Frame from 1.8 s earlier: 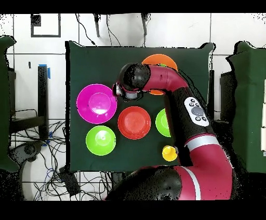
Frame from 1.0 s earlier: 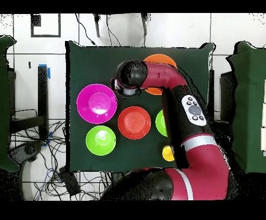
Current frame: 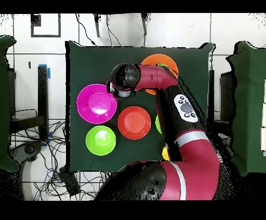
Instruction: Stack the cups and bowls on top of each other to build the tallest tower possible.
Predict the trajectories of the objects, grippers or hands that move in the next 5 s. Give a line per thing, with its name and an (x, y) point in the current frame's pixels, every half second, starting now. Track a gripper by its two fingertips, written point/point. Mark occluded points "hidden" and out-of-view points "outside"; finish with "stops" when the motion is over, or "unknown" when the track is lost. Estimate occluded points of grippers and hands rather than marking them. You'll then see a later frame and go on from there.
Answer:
large magenta bowl: (97, 103) (97, 103) (98, 104) (98, 105) (98, 104) (98, 103) (99, 95) (103, 87) (105, 81) (107, 76) (113, 70)
gripper: (113, 90)/(121, 89) (110, 97)/(118, 97) (109, 103)/(116, 103) (110, 100)/(115, 100) (111, 97)/(111, 97) (112, 97)/(112, 97) (115, 97)/(115, 97) (119, 94)/(119, 94) (121, 88)/(121, 88) (123, 85)/(123, 85) (128, 78)/(128, 78)

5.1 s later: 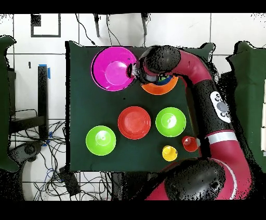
large magenta bowl: (114, 69) (126, 62) (128, 63) (118, 64) (111, 68) (122, 64) (133, 60) (137, 58) (141, 60) (147, 62) (155, 62)
gripper: (131, 76)/(131, 76) (142, 67)/(142, 67) (147, 60)/(147, 60) (135, 70)/(135, 70) (129, 72)/(129, 72) (140, 70)/(140, 70) (149, 67)/(149, 67) (153, 66)/(153, 66) (157, 67)/(157, 67) (165, 68)/(165, 68) (174, 65)/(174, 65)

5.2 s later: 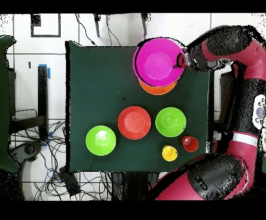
large magenta bowl: (158, 62) (158, 64) (158, 65) (158, 66) (158, 66) (159, 68) (162, 69) (165, 71) (166, 71) (164, 73) (160, 79)
gripper: (175, 66)/(175, 66) (174, 67)/(174, 67) (174, 69)/(174, 69) (174, 69)/(174, 69) (174, 70)/(174, 70) (175, 71)/(175, 71) (179, 73)/(179, 73) (182, 74)/(182, 74) (182, 75)/(182, 75) (179, 77)/(179, 77) (174, 80)/(174, 80)

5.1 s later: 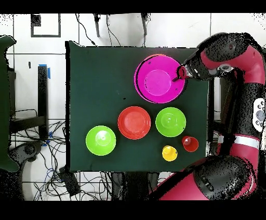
large magenta bowl: (159, 79) (159, 80) (160, 78) (162, 74) (165, 71) (165, 70) (165, 71) (163, 73) stops
gripper: (174, 80)/(174, 80) (174, 80)/(174, 80) (175, 79)/(175, 79) (178, 76)/(178, 76) (181, 74)/(181, 74) (181, 74)/(181, 74) (181, 74)/(181, 74) (179, 75)/(179, 75) (179, 75)/(179, 75) (179, 75)/(179, 75) (175, 76)/(182, 75)

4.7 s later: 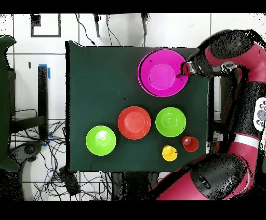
large magenta bowl: (163, 73) (161, 74) (160, 74) (159, 74) (158, 76) (150, 82) (120, 92) (109, 94) stops
gripper: (179, 75)/(179, 75) (175, 76)/(182, 75) (175, 76)/(182, 75) (176, 75)/(183, 74) (179, 74)/(186, 73) (181, 71)/(188, 70) (181, 68)/(188, 67) (179, 66)/(187, 65) (177, 65)/(185, 64) (174, 65)/(181, 64) (163, 62)/(171, 60)

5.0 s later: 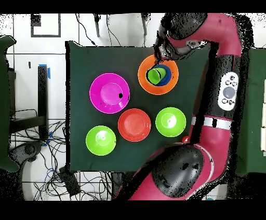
gripper: (157, 61)/(166, 59) (141, 61)/(150, 59) (143, 64)/(152, 63) (150, 64)/(160, 62) (153, 62)/(163, 60) (152, 61)/(161, 60) (149, 62)/(158, 60) (152, 61)/(162, 59) (154, 61)/(163, 59) (155, 62)/(164, 60) (154, 63)/(163, 62)

